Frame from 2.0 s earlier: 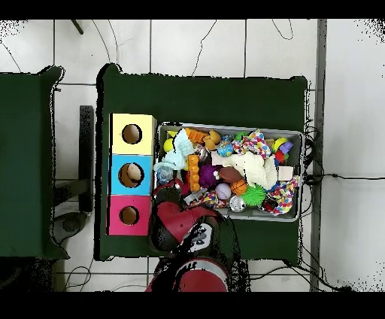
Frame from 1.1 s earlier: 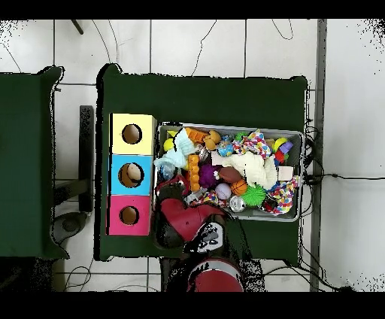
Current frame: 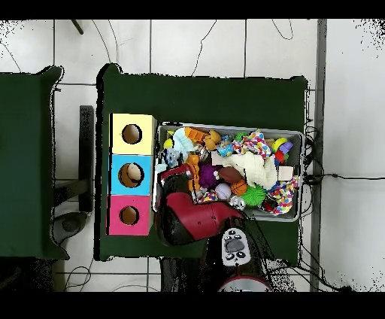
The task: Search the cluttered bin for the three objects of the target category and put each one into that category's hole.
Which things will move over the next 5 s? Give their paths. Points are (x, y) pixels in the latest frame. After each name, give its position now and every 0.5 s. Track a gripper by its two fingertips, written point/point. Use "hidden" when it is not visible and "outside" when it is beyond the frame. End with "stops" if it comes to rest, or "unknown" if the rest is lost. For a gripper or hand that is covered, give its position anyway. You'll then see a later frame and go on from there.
translucent blue plastic toy: (173, 158) (177, 158) (174, 159) (167, 159) (153, 167) (138, 177) (137, 182) (137, 183) (135, 183) (133, 182) (133, 181)
light blue cloth: (176, 150) (176, 150) (176, 151) (175, 152) (174, 156) stops
gripper: (176, 158)/(180, 156) (179, 153)/(183, 151) (180, 158)/(185, 156) (173, 158)/(178, 156) (165, 163)/(170, 161) (149, 175)/(154, 173) (143, 184)/(148, 181) (142, 186)/(147, 183) (141, 185)/(146, 183) (139, 184)/(144, 182) (138, 183)/(143, 182)

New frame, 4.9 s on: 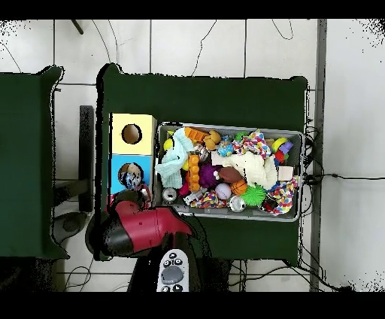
translucent blue plastic toy: (133, 181) (132, 180) (132, 180) (132, 179) (132, 179) (134, 174) stops
gripper: (138, 184)/(142, 182) (138, 183)/(142, 181) (138, 183)/(142, 181) (138, 183)/(143, 181) (138, 183)/(143, 181) (135, 183)/(146, 179) (135, 183)/(146, 179) (137, 184)/(148, 180) (166, 178)/(178, 176) (194, 181)/(207, 180) (209, 178)/(221, 178)

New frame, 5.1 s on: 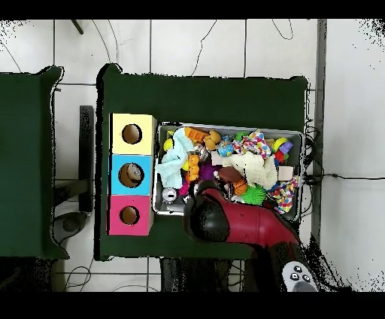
gripper: (205, 178)/(218, 178) (195, 176)/(207, 175) (193, 159)/(206, 157) (200, 142)/(213, 140) (206, 132)/(220, 129) (214, 130)/(227, 127) (224, 136)/(237, 134) (229, 141)/(242, 139) (233, 145)/(245, 143) (229, 147)/(241, 146) (220, 146)/(232, 145)

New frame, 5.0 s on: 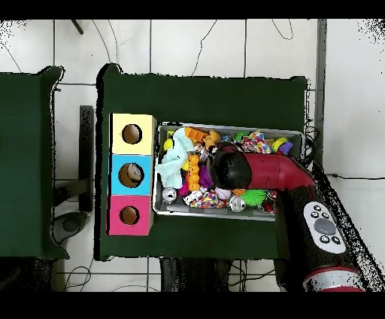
gripper: (221, 147)/(233, 146) (214, 145)/(225, 142) (208, 144)/(220, 141) (211, 144)/(222, 140) (223, 145)/(234, 141) (225, 150)/(236, 146) (225, 150)/(236, 146) (225, 149)/(236, 145) (228, 147)/(234, 146) stops

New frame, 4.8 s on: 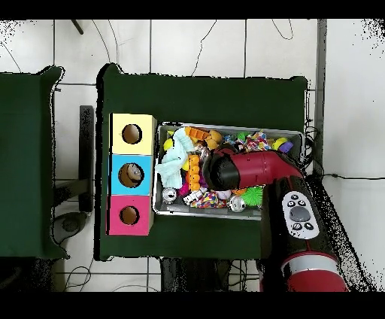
gripper: (230, 147)/(233, 146) (234, 146)/(238, 145) (235, 150)/(239, 149) (229, 150)/(233, 149) (222, 156)/(226, 155) (202, 160)/(206, 160) (185, 172)/(189, 171) (176, 189)/(184, 187) (173, 192)/(185, 189) (176, 193)/(187, 188) (184, 181)/(196, 176)

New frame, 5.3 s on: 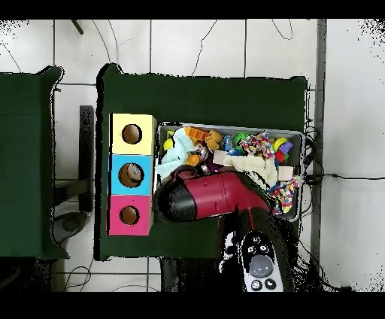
gripper: (191, 170)/(203, 165) (205, 152)/(217, 148) (215, 154)/(228, 150) (221, 157)/(233, 154) (228, 152)/(240, 149) (230, 150)/(242, 148) (230, 157)/(242, 155) (225, 156)/(237, 154) (218, 156)/(229, 154) (217, 153)/(228, 151) (222, 149)/(234, 146)

